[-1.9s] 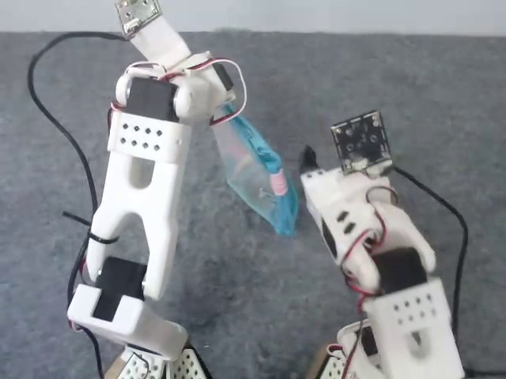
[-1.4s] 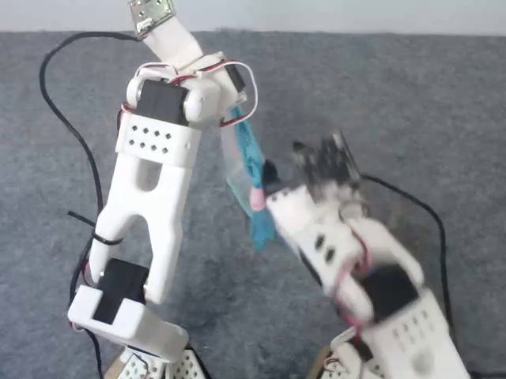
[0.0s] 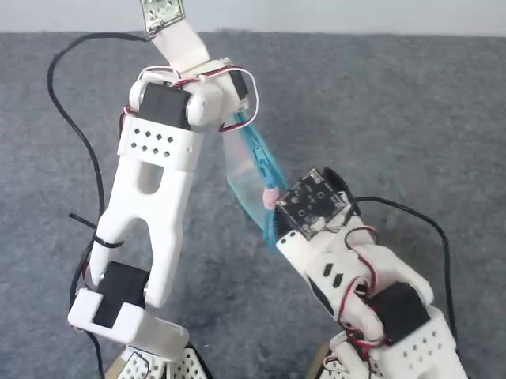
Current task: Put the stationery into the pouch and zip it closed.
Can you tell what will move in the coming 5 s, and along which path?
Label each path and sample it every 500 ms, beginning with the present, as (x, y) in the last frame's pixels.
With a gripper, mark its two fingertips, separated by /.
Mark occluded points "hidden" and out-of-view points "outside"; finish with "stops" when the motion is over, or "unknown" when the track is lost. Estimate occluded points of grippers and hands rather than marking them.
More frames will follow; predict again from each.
translucent blue-trimmed zipper pouch: (255, 169) (255, 169) (255, 168) (253, 164) (251, 162) (248, 160) (246, 158) (247, 156) stops
left gripper: (229, 118)/(236, 114) (229, 118)/(236, 114) (227, 117)/(235, 113) (218, 115)/(226, 111) (212, 112)/(219, 107) (208, 110)/(216, 105) (210, 110)/(218, 105) stops
right gripper: (276, 205)/(326, 167) (273, 200)/(325, 164) (270, 195)/(321, 161) (260, 192)/(304, 159) (242, 193)/(288, 158) (249, 166)/(279, 147) (217, 153)/(236, 143) (187, 194)/(215, 145) (222, 174)/(266, 116) (233, 145)/(265, 112) (229, 133)/(246, 119)

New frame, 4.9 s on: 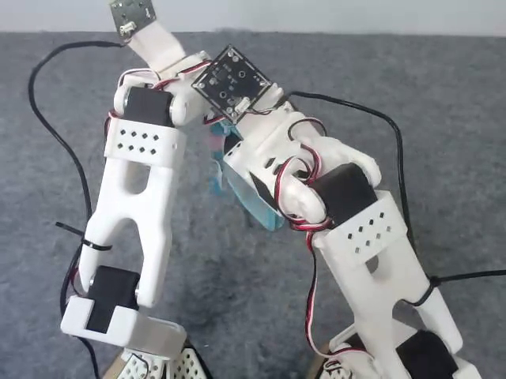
translucent blue-trimmed zipper pouch: (250, 154) (250, 154) (254, 150) (254, 144) (251, 136) (249, 137) (246, 139) (246, 139) (242, 140) (234, 143) (231, 144)
left gripper: (212, 111)/(220, 107) (213, 111)/(221, 107) (202, 108)/(225, 98) (151, 92)/(201, 80) (79, 66)/(141, 60) (127, 114)/(189, 123) (183, 133)/(242, 147) (196, 118)/(253, 129) (199, 116)/(240, 123) (186, 103)/(199, 106) (161, 84)/(171, 87)
right gripper: (230, 133)/(247, 118) (227, 133)/(241, 121) (234, 131)/(246, 121) (242, 131)/(254, 121) (265, 120)/(274, 114) (260, 124)/(269, 117) (256, 129)/(265, 121) (255, 130)/(265, 123) (249, 134)/(258, 127) (237, 145)/(246, 137) (235, 148)/(245, 140)

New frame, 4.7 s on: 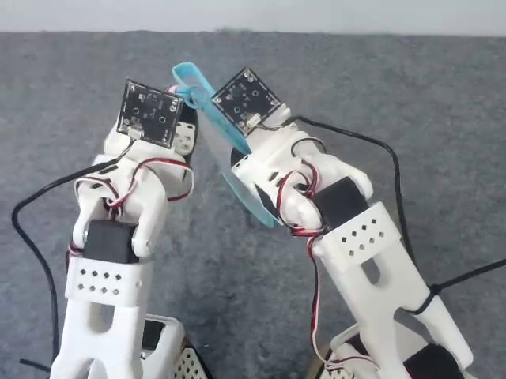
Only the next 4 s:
translucent blue-trimmed zipper pouch: (232, 144) (230, 144) (237, 141) (268, 131) (299, 133) (316, 136) stops
left gripper: (176, 94)/(187, 97) (150, 77)/(161, 81) (147, 56)/(157, 59) (164, 66)/(200, 88) (162, 76)/(218, 97) (158, 105)/(222, 119) (162, 164)/(220, 175) (165, 208)/(220, 223) (166, 226)/(221, 245)
right gripper: (234, 148)/(244, 140) (236, 148)/(245, 140) (248, 142)/(257, 134) (292, 148)/(301, 141) (316, 147)/(335, 139) (338, 163)/(360, 156) (364, 211)/(381, 206) (373, 241)/(387, 238) (372, 252)/(385, 249)

